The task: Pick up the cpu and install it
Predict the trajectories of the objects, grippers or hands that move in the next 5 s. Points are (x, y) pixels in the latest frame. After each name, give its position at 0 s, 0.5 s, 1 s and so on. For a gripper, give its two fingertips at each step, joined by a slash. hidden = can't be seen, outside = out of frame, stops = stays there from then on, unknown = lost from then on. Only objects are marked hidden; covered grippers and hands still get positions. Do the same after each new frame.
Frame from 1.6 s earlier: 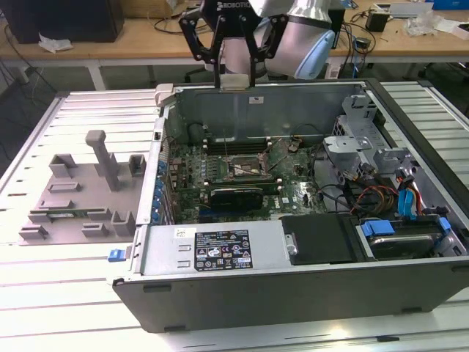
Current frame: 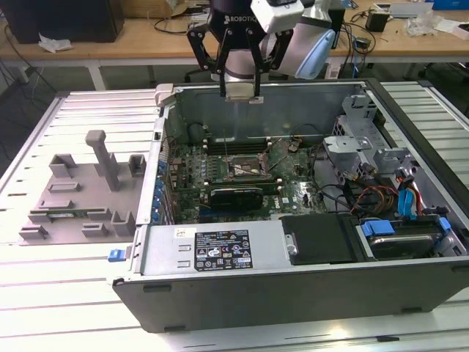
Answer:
silver square CPU: (240, 91) (243, 99) (246, 106) (249, 114) (252, 122) (252, 126) (251, 131) (251, 132) (250, 133) stops
gripper: (255, 101)/(227, 102) (259, 108)/(231, 108) (263, 115)/(236, 115) (264, 122)/(237, 121) (265, 129)/(240, 129) (264, 134)/(239, 133) (263, 137)/(239, 136) (264, 138)/(239, 138) (263, 141)/(239, 141) stops

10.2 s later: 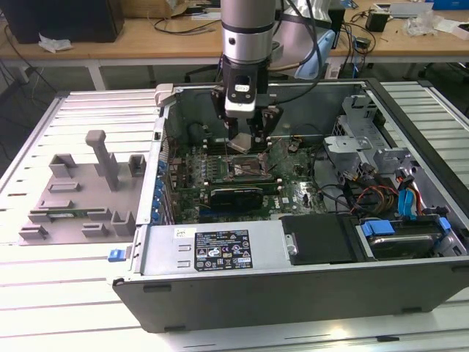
gripper: (253, 151)/(235, 142) (253, 152)/(236, 141) (252, 152)/(236, 141) (251, 153)/(237, 141) (250, 154)/(238, 141) (249, 154)/(239, 140) (247, 155)/(240, 140) (246, 155)/(241, 140) stops

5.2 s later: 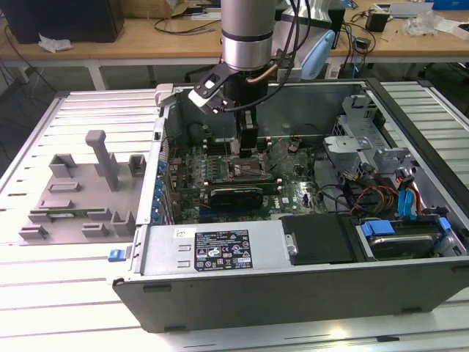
silver square CPU: (243, 148) (244, 151) (244, 153) (244, 156) (245, 158) (245, 159) (245, 161) (246, 162) stops
gripper: (245, 159)/(242, 143) (245, 161)/(242, 146) (245, 163)/(242, 148) (245, 167)/(242, 152) (245, 169)/(242, 154) (245, 172)/(242, 157) (245, 172)/(242, 158) (246, 173)/(243, 159) stops

